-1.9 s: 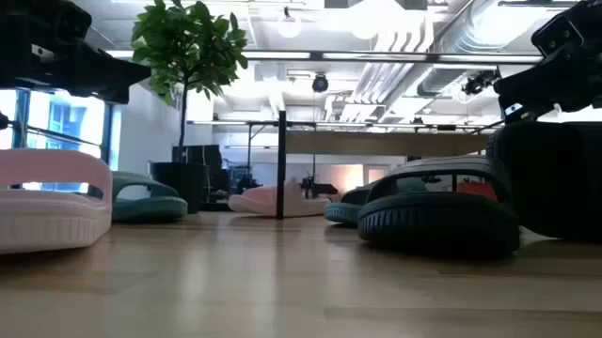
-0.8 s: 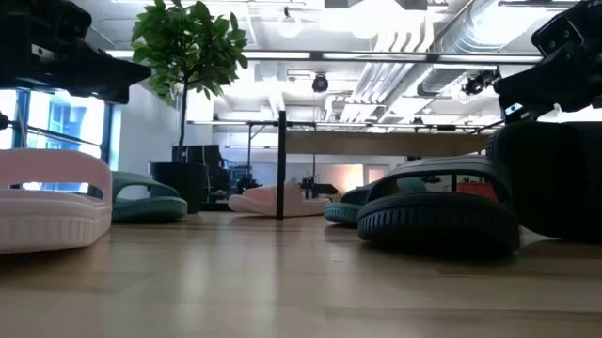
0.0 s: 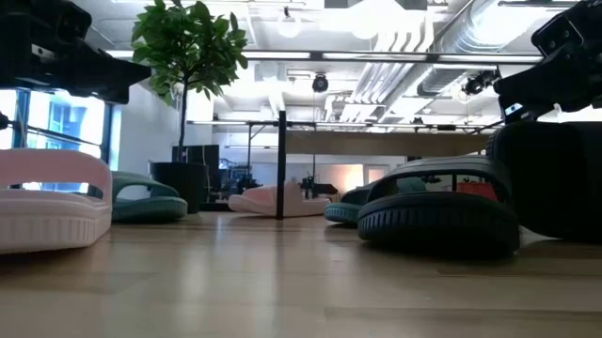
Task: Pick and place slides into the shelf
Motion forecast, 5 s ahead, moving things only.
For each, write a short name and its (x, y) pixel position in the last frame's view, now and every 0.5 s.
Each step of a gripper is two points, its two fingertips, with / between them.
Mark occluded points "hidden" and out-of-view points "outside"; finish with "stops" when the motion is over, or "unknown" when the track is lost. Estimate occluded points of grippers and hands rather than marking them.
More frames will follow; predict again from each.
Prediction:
robot's left gripper: (150, 66)/(150, 66) (155, 57)/(155, 57) (151, 18)/(151, 18) (153, 26)/(153, 25) (140, 28)/(140, 28) outside outside outside outside (126, 2)/(126, 2) (127, 8)/(127, 8)
robot's right gripper: (495, 89)/(495, 89) (495, 89)/(495, 89) (476, 80)/(476, 80) outside (484, 1)/(484, 1) outside outside (570, 51)/(567, 57) outside outside outside

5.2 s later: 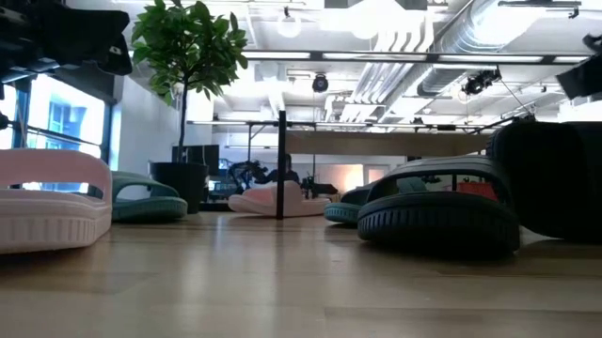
black slide sandal: (576, 180) (570, 180) (544, 88) (517, 118) (499, 156) (530, 145) (534, 99) hidden (395, 134) (383, 177) (388, 222)
black slide sandal: (438, 208) (440, 208) (417, 206) (417, 206) (414, 205) (395, 207) (389, 207) (389, 207) (389, 207) hidden (389, 207)
teal slide sandal: (395, 201) (395, 201) (418, 200) (418, 200) (418, 200) (418, 200) (418, 200) (418, 200) hidden hidden (418, 200)
robot's left gripper: (127, 10)/(127, 10) (127, 10)/(127, 10) (127, 11)/(127, 11) (128, 16)/(128, 16) (128, 18)/(128, 18) (128, 21)/(128, 21) (128, 19)/(128, 19) (128, 19)/(128, 19) (128, 19)/(128, 19) (128, 21)/(128, 21) (128, 25)/(128, 25)
robot's right gripper: outside outside outside (548, 122)/(544, 121) (536, 151)/(531, 149) outside/(595, 140) outside outside/(446, 0) (426, 124)/(430, 153) (458, 137)/(452, 175) (494, 138)/(478, 155)

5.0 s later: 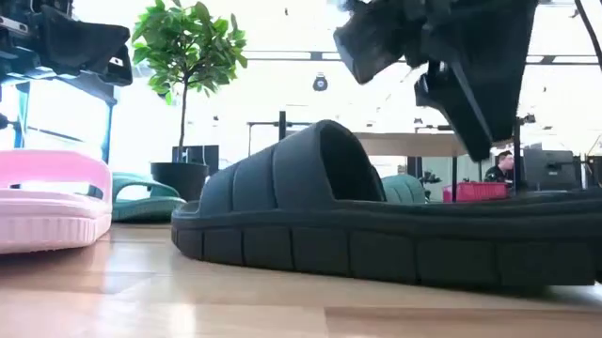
teal slide sandal: (418, 200) (418, 200) (418, 200) (418, 200) (418, 200) (418, 200) (421, 196) (429, 170) (439, 126) (440, 83) (417, 59)
robot's left gripper: (128, 25)/(128, 25) (128, 28)/(128, 28) (128, 40)/(128, 40) (131, 42)/(130, 42) (131, 43)/(131, 43) (131, 43)/(131, 43) (131, 44)/(131, 44) (131, 44)/(131, 44) (131, 43)/(131, 43) (148, 25)/(148, 24) (166, 30)/(163, 23)
robot's right gripper: (494, 138)/(478, 155) (419, 118)/(421, 111) (511, 175)/(513, 170) (434, 177)/(446, 184) (405, 174)/(414, 184) (396, 181)/(404, 194) (392, 191)/(395, 196) (386, 170)/(386, 170) (395, 105)/(395, 105) (396, 55)/(396, 55) (380, 20)/(380, 20)

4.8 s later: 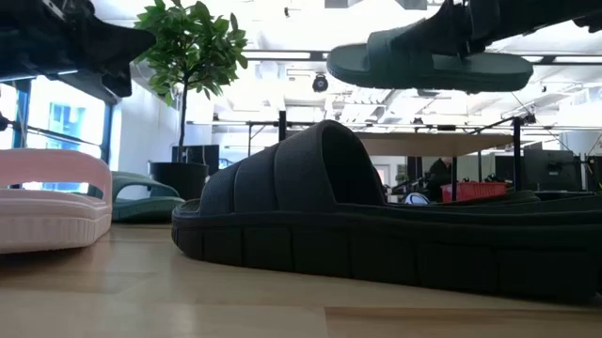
teal slide sandal: (429, 64) (399, 52) (369, 40) (339, 28) (335, 25) (331, 22) (326, 21) (319, 21) stops
robot's left gripper: (158, 32)/(157, 32) (189, 50)/(185, 34) (230, 41)/(225, 24) (234, 54)/(232, 40) (235, 57)/(234, 43) (235, 50)/(231, 34) (235, 43)/(230, 25) (238, 49)/(235, 33) (240, 41)/(239, 38) stops
robot's right gripper: (392, 42)/(392, 42) (327, 18)/(327, 18) (265, 39)/(265, 39) (294, 35)/(294, 35) (285, 22)/(285, 22) (285, 27)/(285, 27) (280, 25)/(280, 25) (271, 16)/(271, 16) (271, 15)/(271, 15) (297, 32)/(303, 19) outside

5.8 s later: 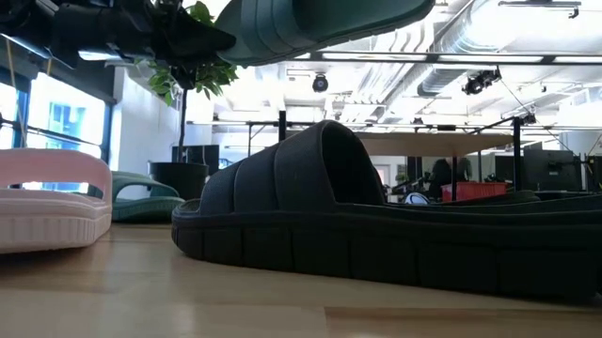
teal slide sandal: (322, 19) (322, 20) (322, 21) (323, 22) (323, 24) (342, 45) (388, 88) (435, 131) (454, 160) (456, 175) (467, 184)
robot's left gripper: (239, 40)/(238, 38) (239, 40)/(239, 38) (239, 41)/(238, 39) (239, 42)/(238, 40) (239, 42)/(238, 40) (239, 45)/(236, 35) (240, 42)/(230, 24) (239, 31)/(227, 14) (239, 27)/(227, 12) (229, 11)/outside (229, 11)/outside
robot's right gripper: outside outside (476, 15)/(476, 40) outside/(430, 10) outside/(413, 9) (414, 5)/(415, 8) outside (511, 77)/(512, 81) (507, 117)/(510, 120) (514, 162)/(518, 164) (529, 189)/(538, 192)

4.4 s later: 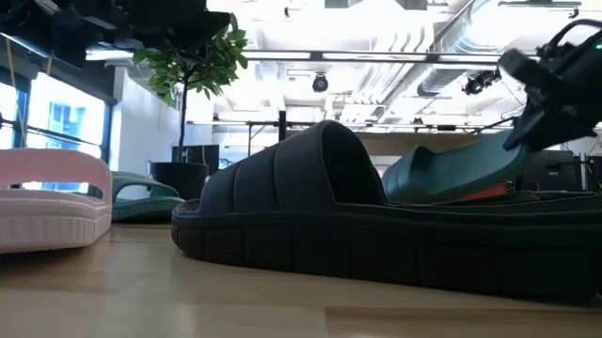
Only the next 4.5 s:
teal slide sandal: (453, 173) (466, 184) (473, 186) (475, 186) (477, 187) (477, 187) (477, 187) (476, 191) (473, 196) (464, 202)
robot's left gripper: (230, 11)/outside (229, 11)/outside (229, 11)/outside (228, 13)/outside (228, 17)/(210, 5) (228, 17)/(210, 5) (228, 17)/(211, 6) (228, 18)/(211, 7) stops
robot's right gripper: (509, 152)/(513, 154) (527, 187)/(535, 190) (554, 205)/(585, 211) (568, 194)/outside outside outside/(570, 128) (577, 148)/(533, 144) (588, 172)/(545, 171) (579, 194)/(539, 192) (572, 222)/(528, 212)

